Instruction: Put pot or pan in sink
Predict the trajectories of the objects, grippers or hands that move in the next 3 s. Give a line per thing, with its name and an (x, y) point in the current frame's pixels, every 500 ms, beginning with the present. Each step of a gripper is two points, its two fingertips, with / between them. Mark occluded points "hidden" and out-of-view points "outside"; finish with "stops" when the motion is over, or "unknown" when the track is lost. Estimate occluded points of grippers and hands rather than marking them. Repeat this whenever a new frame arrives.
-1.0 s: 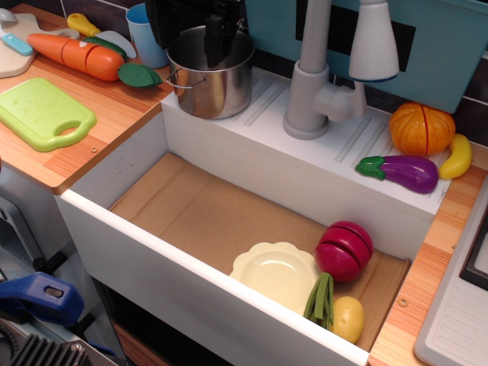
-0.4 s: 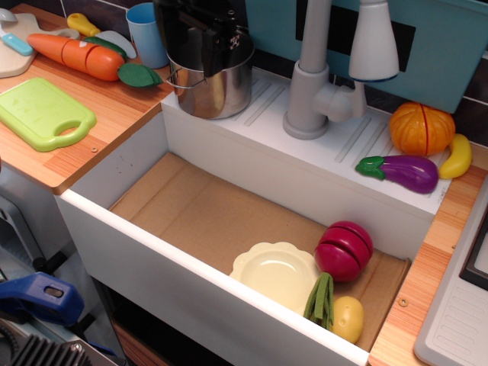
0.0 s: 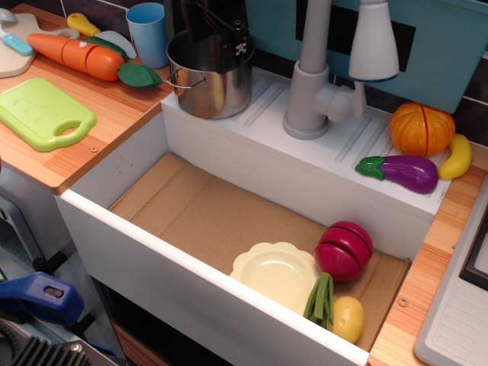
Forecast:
stainless steel pot: (211, 72) (211, 72) (211, 72) (202, 78) (188, 89) (174, 117) (172, 151)
black robot gripper: (222, 73)/(195, 43) (228, 87)/(204, 57) (235, 100)/(213, 71) (228, 105)/(219, 91) (215, 117)/(210, 108) (206, 146)/(200, 137) (207, 180)/(201, 171)

